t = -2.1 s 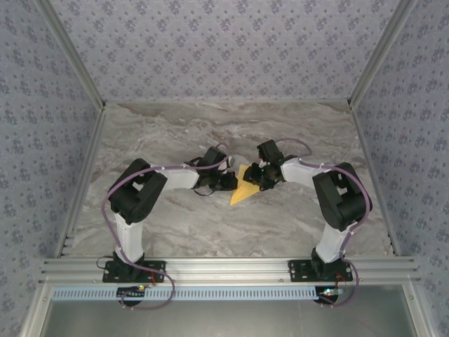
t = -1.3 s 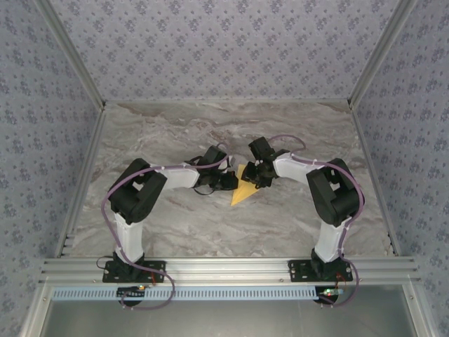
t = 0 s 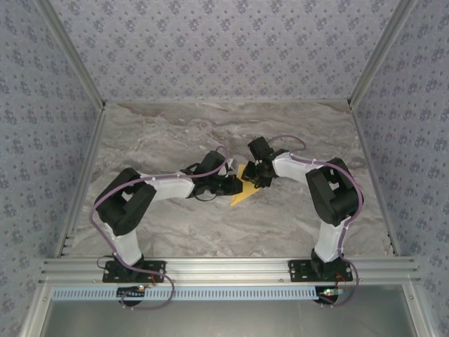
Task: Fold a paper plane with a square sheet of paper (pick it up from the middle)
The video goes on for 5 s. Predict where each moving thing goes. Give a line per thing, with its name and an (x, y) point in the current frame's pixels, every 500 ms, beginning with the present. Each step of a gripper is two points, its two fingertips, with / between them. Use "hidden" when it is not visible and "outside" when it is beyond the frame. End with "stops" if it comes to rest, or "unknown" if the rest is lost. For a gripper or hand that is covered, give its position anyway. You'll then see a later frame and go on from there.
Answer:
robot's right gripper: (246, 180)/(254, 183) (246, 180)/(254, 183) (246, 180)/(254, 183) (246, 180)/(254, 183) (247, 180)/(254, 184) (247, 179)/(254, 182) (245, 175)/(246, 175) (241, 183)/(241, 183) (243, 184)/(243, 184) (250, 181)/(250, 181) (245, 180)/(245, 180)

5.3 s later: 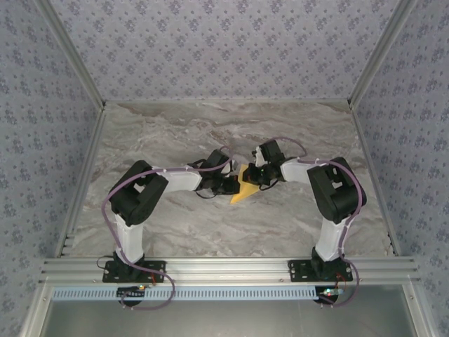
robot's left gripper: (238, 192)/(238, 192) (238, 192)/(238, 192) (238, 192)/(238, 192) (238, 191)/(239, 191) (239, 190)/(241, 190) (238, 197)/(241, 196) (236, 199)/(239, 198) (237, 200)/(239, 199) (235, 201)/(238, 200) (234, 200)/(236, 199) (229, 198)/(231, 198)
robot's right gripper: (243, 179)/(243, 179) (263, 164)/(263, 164) (248, 170)/(248, 170) (243, 182)/(243, 182) stops

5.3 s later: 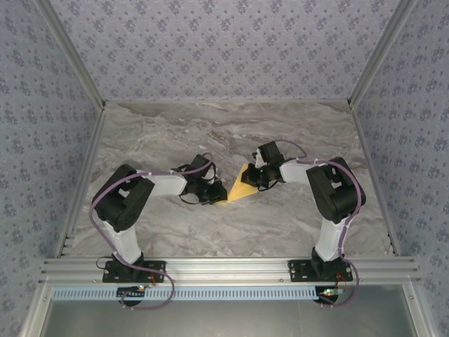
robot's left gripper: (225, 200)/(227, 200) (234, 191)/(234, 191) (232, 196)/(232, 196) (230, 197)/(230, 197) (230, 197)/(230, 197) (230, 197)/(230, 197) (229, 198)/(229, 197) (228, 198)/(228, 198) (228, 198)/(228, 198) (228, 198)/(228, 197) (218, 173)/(232, 168)
robot's right gripper: (242, 182)/(242, 182) (242, 182)/(242, 182) (242, 182)/(242, 182) (242, 181)/(242, 181) (235, 183)/(235, 183) (234, 190)/(234, 190) (247, 180)/(247, 180) (242, 179)/(242, 179) (245, 179)/(245, 179) (266, 163)/(267, 163) (252, 174)/(259, 180)

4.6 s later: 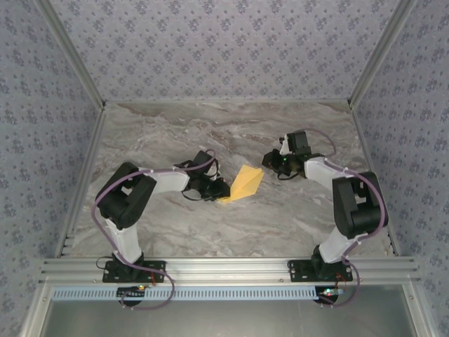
robot's left gripper: (226, 197)/(230, 196) (214, 172)/(229, 166) (238, 179)/(245, 176) (237, 182)/(238, 181) (234, 182)/(234, 181) stops
robot's right gripper: (262, 163)/(265, 165) (249, 174)/(256, 181) (249, 175)/(255, 182) (249, 175)/(255, 181) (247, 174)/(253, 180) (250, 174)/(255, 180) (249, 173)/(254, 177) (250, 173)/(254, 176) (253, 169)/(256, 172) (251, 169)/(254, 171) (247, 169)/(249, 171)

